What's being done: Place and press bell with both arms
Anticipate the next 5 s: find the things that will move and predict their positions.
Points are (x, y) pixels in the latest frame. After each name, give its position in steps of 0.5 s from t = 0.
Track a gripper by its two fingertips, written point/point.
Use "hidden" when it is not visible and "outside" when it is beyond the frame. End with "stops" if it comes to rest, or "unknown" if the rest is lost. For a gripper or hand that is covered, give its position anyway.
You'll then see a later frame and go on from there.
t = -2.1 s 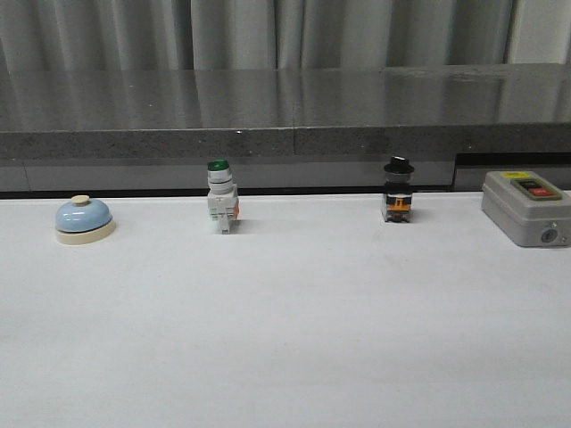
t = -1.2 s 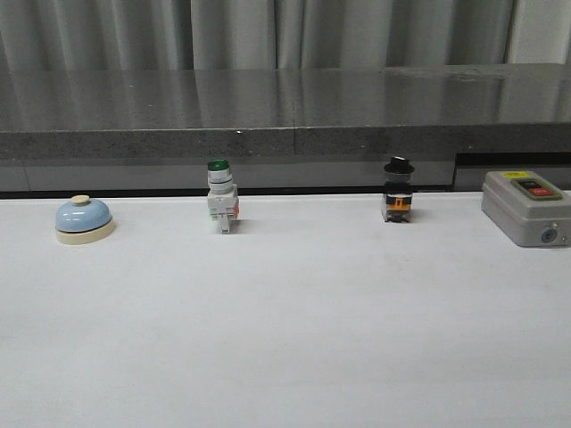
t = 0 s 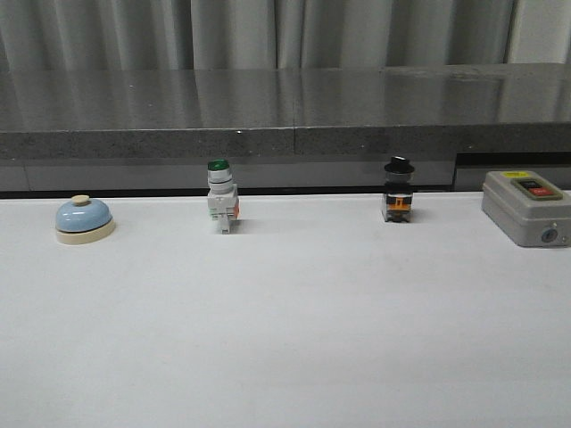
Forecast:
blue bell with cream base: (84, 221) (84, 221) (84, 221) (84, 221) (84, 221) (83, 216) (86, 189) (129, 118) (234, 116) (265, 161) (295, 205)
robot's left gripper: outside outside (12, 130)/(78, 125) (38, 183)/(99, 176) (46, 224)/(105, 217) (53, 238)/(101, 233) (63, 206)/(101, 202) (102, 124)/(139, 120) (225, 120)/(263, 117) (301, 191)/(342, 191) (296, 242)/(335, 247)

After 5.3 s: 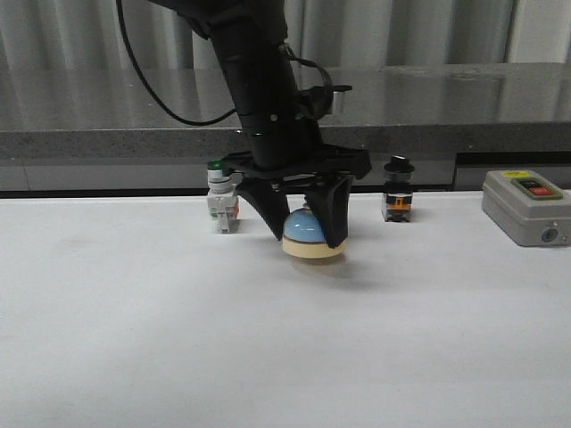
robot's left gripper: (294, 243)/(336, 249) (301, 216)/(348, 219) (320, 176)/(349, 176) (284, 79)/(284, 79) outside outside stops

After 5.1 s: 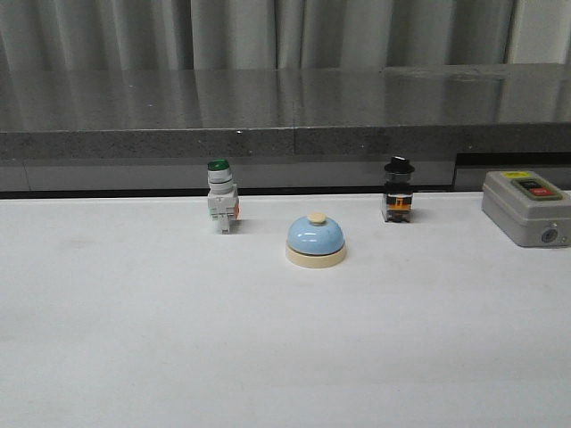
robot's right gripper: outside outside outside outside (488, 42)/(488, 42) (331, 134)/(331, 134) (314, 182)/(314, 182) (317, 220)/(317, 220) (324, 149)/(324, 149) (445, 127)/(445, 127) outside

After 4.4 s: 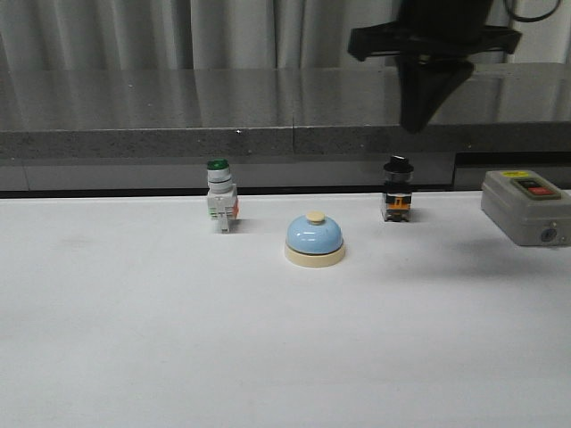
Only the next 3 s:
robot's right gripper: (414, 131)/(414, 131) outside outside outside stops

